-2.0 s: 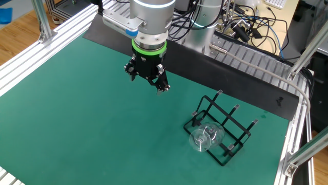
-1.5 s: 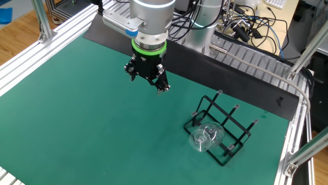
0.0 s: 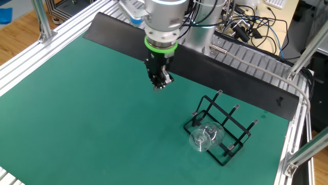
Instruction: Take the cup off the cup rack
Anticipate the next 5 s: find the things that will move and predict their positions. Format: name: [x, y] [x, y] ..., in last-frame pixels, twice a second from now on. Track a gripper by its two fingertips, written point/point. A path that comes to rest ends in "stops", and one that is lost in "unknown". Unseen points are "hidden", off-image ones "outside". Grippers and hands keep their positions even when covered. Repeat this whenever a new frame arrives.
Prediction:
gripper: [159, 92]/[159, 92] [165, 98]/[165, 98] [174, 97]/[174, 97] [188, 91]/[188, 91] [192, 90]/[192, 90] stops

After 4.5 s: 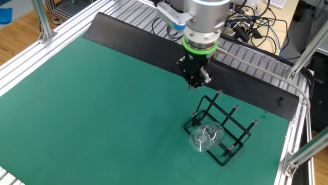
gripper: [192, 89]/[192, 89] [191, 89]/[191, 89] [195, 92]/[193, 90] [206, 98]/[200, 92] [219, 102]/[212, 93] [227, 106]/[219, 98] [227, 111]/[219, 103] [224, 113]/[216, 105] stops

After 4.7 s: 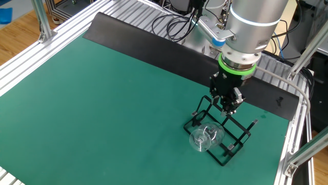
gripper: [225, 114]/[217, 105] [225, 114]/[217, 106] [225, 114]/[217, 105] [225, 115]/[217, 107] [226, 128]/[217, 119] [219, 134]/[211, 125] [214, 138]/[205, 129] [211, 141]/[202, 131] [208, 144]/[199, 135] [208, 144]/[200, 134] [210, 142]/[201, 133]

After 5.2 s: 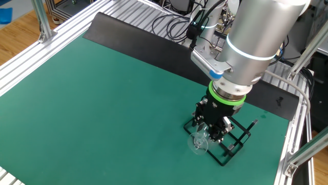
clear wine glass: [206, 138] [207, 138] [207, 138] [207, 138] [209, 139] [210, 137] [212, 134] [212, 132] [209, 131] [203, 131] [190, 132]
gripper: [210, 141]/[202, 132] [211, 144]/[202, 135] [210, 147]/[202, 137] [209, 149]/[201, 140] [205, 147]/[201, 142] [205, 145]/[203, 143] [205, 142]/[203, 140] [205, 139]/[203, 137] [202, 138]/[200, 136] [195, 139]/[193, 137] [180, 141]/[178, 139]

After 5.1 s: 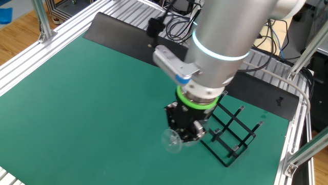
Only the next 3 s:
clear wine glass: [187, 132] [174, 135] [172, 141] [170, 147] [170, 153] [168, 162] [170, 166]
gripper: [179, 141]/[176, 139] [167, 143]/[164, 141] [163, 151]/[161, 148] [162, 155]/[159, 152] [161, 161]/[159, 159] [161, 164]/[159, 162] [165, 167]/[156, 157]

